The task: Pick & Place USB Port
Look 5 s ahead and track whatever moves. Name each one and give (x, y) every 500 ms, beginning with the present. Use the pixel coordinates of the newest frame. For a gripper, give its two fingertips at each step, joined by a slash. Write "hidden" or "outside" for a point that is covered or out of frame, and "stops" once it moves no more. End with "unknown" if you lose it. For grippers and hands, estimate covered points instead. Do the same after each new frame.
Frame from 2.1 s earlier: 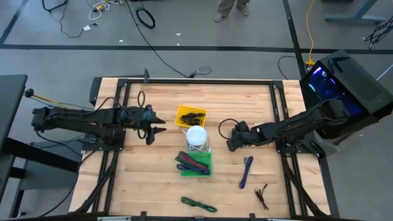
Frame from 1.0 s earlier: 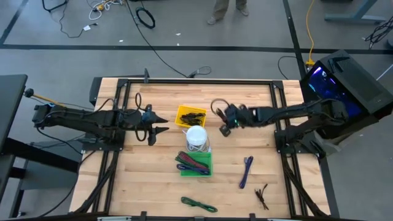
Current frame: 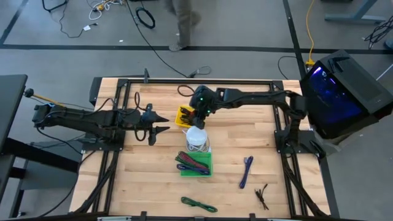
bundled blue cable: (246, 172) (246, 172) (246, 172) hidden hidden hidden (246, 172) (246, 171) (244, 171) (236, 168) (217, 164)
robot's left gripper: (170, 121)/(170, 127) (170, 121)/(170, 127) (170, 121)/(170, 127) (170, 122)/(170, 128) (170, 130)/(169, 136) (168, 141)/(167, 148) (172, 153)/(171, 160) (172, 158)/(169, 165) stops
robot's right gripper: (192, 117)/(192, 116) (190, 116)/(191, 114) (188, 117)/(191, 110) (204, 121)/(206, 114) (226, 161)/(228, 155) (244, 167)/(249, 163) (244, 170)/(249, 167) (247, 174)/(252, 172) (245, 172)/(248, 171) (237, 165)/(237, 165) (211, 167)/(211, 167)

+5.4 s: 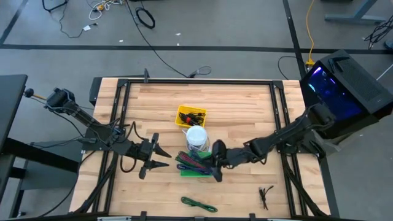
bundled blue cable: (202, 161) (197, 162) (193, 162) stops
bundled green cable: (199, 204) (199, 204) (199, 204) (199, 204) (199, 204) (199, 204) (199, 204) (199, 204) (197, 197) (194, 188) (192, 177)
robot's right gripper: (201, 162)/(201, 162) (194, 166)/(194, 166) (194, 163)/(194, 162) (193, 164)/(194, 158) (196, 181)/(195, 174) outside/(201, 217) (206, 213)/(205, 206) (213, 211)/(213, 204) (213, 211)/(213, 204) (212, 205)/(212, 205) (206, 178)/(206, 178)

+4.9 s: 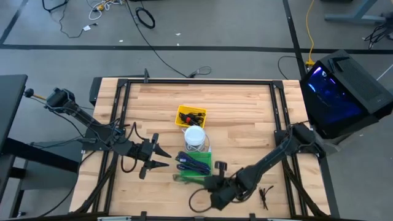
bundled green cable: (192, 180) (193, 162) (194, 156) stops
robot's right gripper: (208, 183)/(208, 183) (206, 163)/(206, 163) (208, 162)/(208, 162) (206, 165)/(209, 159) (219, 175)/(221, 168) (253, 197)/(256, 191) (270, 202)/(274, 197) (268, 206)/(272, 201) (264, 201)/(268, 195) (256, 201)/(260, 196) (255, 199)/(259, 194)

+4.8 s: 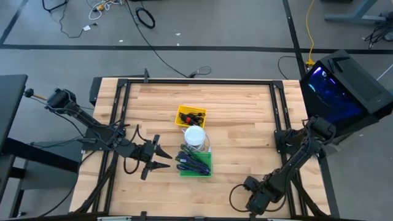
robot's left gripper: (173, 159)/(170, 167) (173, 159)/(170, 167) (173, 159)/(170, 167) (173, 159)/(170, 166) (173, 159)/(170, 167) (173, 158)/(171, 165) (174, 155)/(172, 162) (175, 152)/(174, 160) (175, 152)/(174, 160) (175, 152)/(174, 160) (176, 146)/(175, 154)
robot's right gripper: (255, 201)/(259, 196) (258, 198)/(261, 193) (259, 195)/(261, 193) (241, 181)/(241, 181) (224, 145)/(224, 145) (210, 121)/(210, 121) (199, 116)/(199, 116) (192, 116)/(192, 115) (191, 113)/(191, 111) (187, 112)/(188, 109) (196, 110)/(196, 107)

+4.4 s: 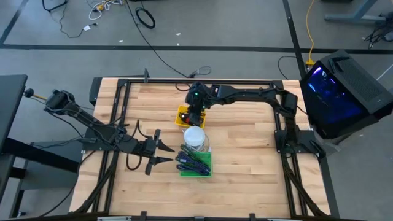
robot's left gripper: (175, 152)/(174, 160) (175, 149)/(174, 157) (175, 142)/(175, 150) (175, 137)/(174, 145) (166, 130)/(164, 137) (166, 130)/(164, 137) (166, 130)/(165, 137) (166, 130)/(165, 137) (157, 124)/(155, 132) (136, 118)/(134, 126) (122, 115)/(120, 123)
robot's right gripper: (188, 113)/(189, 110) (191, 106)/(191, 103) (218, 129)/(217, 126) (237, 135)/(237, 132) (239, 131)/(239, 128) (238, 124)/(238, 122) (237, 124)/(238, 122) (237, 125)/(238, 122) (247, 118)/(247, 116) (264, 110)/(264, 108) (268, 108)/(268, 106)

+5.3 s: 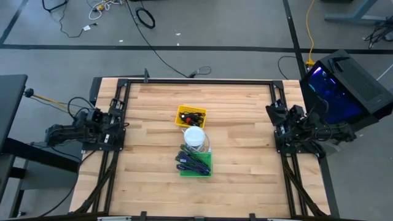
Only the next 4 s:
robot's left gripper: (123, 115)/(120, 123) (123, 112)/(121, 121) (123, 112)/(121, 121) (136, 118)/(133, 126) (155, 126)/(154, 133) stops
robot's right gripper: (266, 109)/(266, 107) (252, 141)/(251, 138) (248, 135)/(247, 132) stops

